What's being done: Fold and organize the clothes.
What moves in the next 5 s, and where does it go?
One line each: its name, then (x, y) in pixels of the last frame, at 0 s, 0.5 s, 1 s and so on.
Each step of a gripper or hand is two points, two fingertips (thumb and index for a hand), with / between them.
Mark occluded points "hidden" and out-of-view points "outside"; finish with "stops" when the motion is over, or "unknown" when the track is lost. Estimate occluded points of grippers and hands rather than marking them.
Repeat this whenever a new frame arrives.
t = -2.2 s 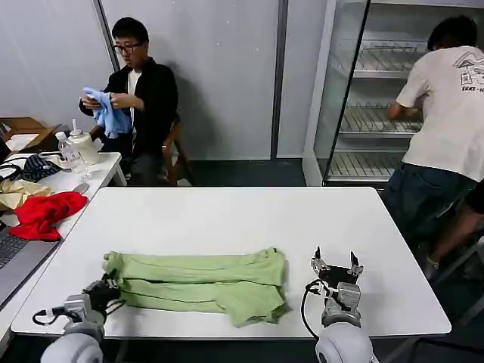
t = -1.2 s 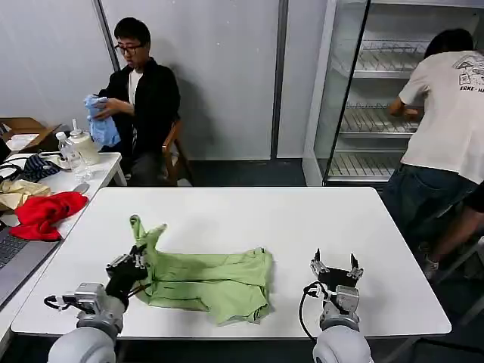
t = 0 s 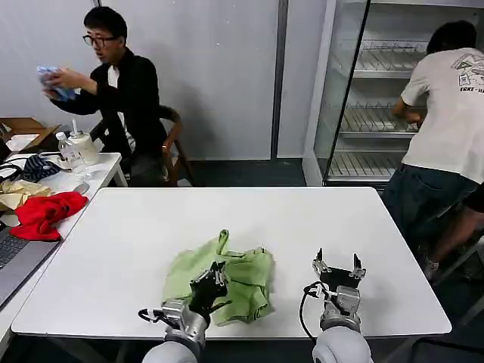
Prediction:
light green shirt: (219, 281) (219, 283) (220, 285) (221, 285) (221, 285) (221, 285) (222, 285) (222, 285) (203, 278) (171, 266) (139, 254)
pale yellow garment: (21, 194) (21, 194) (21, 194) (21, 194) (21, 194) (21, 194) (21, 194) (21, 194) (27, 176) (37, 146) (47, 116)
seated person's left hand: (50, 89)/(57, 95) outside outside outside outside outside outside (21, 180)/(4, 184) (27, 152)/(11, 155) (36, 107)/(24, 107) (45, 61)/(36, 59)
seated person's right hand: (59, 69)/(45, 75) outside outside outside outside outside outside (116, 137)/(110, 141) (109, 134)/(103, 139) (97, 130)/(91, 134) (86, 126)/(79, 129)
robot's left gripper: (222, 259)/(222, 259) (221, 270)/(248, 272) (205, 255)/(233, 257) (157, 246)/(186, 247) (143, 267)/(170, 265) (149, 276)/(175, 272) (161, 284)/(186, 280) (179, 286)/(180, 286) (178, 286)/(178, 286) (147, 271)/(148, 271) (104, 243)/(105, 243)
robot's right gripper: (321, 247)/(350, 251) (320, 248)/(348, 252) (319, 246)/(347, 250) (315, 242)/(344, 246) (316, 233)/(345, 237) (313, 233)/(341, 236) (304, 233)/(332, 234) (300, 236)/(327, 236) (298, 236)/(325, 236) stops

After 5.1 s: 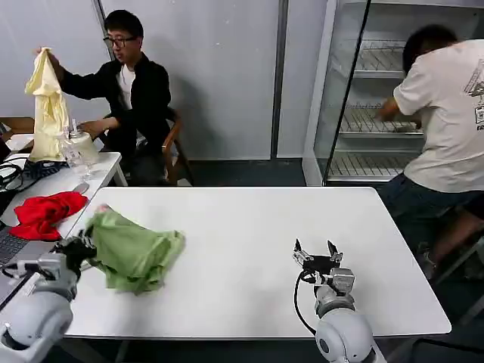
light green shirt: (132, 251) (119, 237) (157, 250) (208, 259) (227, 260) (232, 261) stops
pale yellow garment: (49, 110) (69, 91) (89, 104) (110, 127) (110, 124) (112, 125) (107, 121) (102, 117) (100, 116) (98, 117) (97, 119)
seated person's left hand: (47, 51)/(39, 50) (74, 45)/(65, 44) (100, 85)/(109, 85) (85, 106)/(82, 110) (82, 93)/(79, 94) (88, 77)/(84, 73) (76, 75)/(76, 71) (65, 73)/(68, 69) (70, 77)/(73, 73) (85, 85)/(85, 81) (101, 92)/(98, 89)
seated person's right hand: (83, 126)/(76, 129) (79, 105)/(73, 110) (90, 96)/(80, 98) (100, 102)/(88, 104) (101, 101)/(89, 106) (97, 108)/(89, 110) (93, 94)/(87, 97) (90, 80)/(84, 84) (87, 76)/(81, 81) (83, 79)/(78, 86) (80, 81)/(74, 90)
standing person's hand: outside outside outside (376, 47)/(371, 47) (378, 45)/(375, 43) outside outside (382, 153)/(375, 155) outside outside outside
robot's left gripper: (95, 233)/(96, 233) (102, 203)/(103, 203) (180, 237)/(180, 237) (249, 254)/(249, 254) (263, 255)/(288, 255) (272, 248)/(297, 248) (246, 232)/(272, 232) (179, 220)/(206, 219) (121, 211)/(150, 208) (98, 210)/(128, 206) (97, 211)/(127, 206)
robot's right gripper: (297, 238)/(323, 239) (296, 240)/(323, 241) (296, 241)/(323, 242) (302, 240)/(329, 242) (301, 241)/(328, 243) (303, 234)/(330, 235) (319, 220)/(348, 222) (342, 214)/(374, 218) (362, 214)/(395, 219) (369, 218)/(402, 224) (363, 216)/(396, 222)

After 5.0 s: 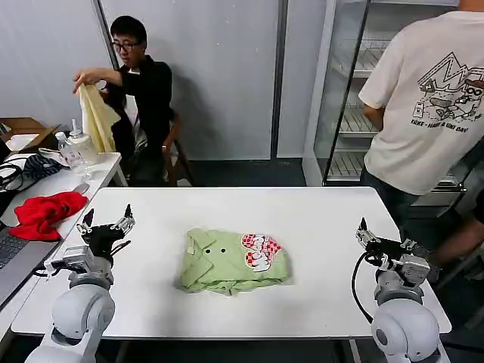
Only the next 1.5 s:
pale yellow garment: (97, 119) (101, 114) (104, 109) (108, 104)
seated person's left hand: (101, 92)/(98, 89) (96, 81)/(93, 79) (92, 71)/(88, 68) (87, 60)/(83, 57)
seated person's right hand: (80, 81)/(74, 90) (87, 83)/(79, 91) (94, 85)/(85, 92) (101, 88)/(90, 92)
robot's right gripper: (363, 216)/(396, 222) (357, 217)/(389, 222) (352, 216)/(383, 221) (350, 215)/(381, 220)

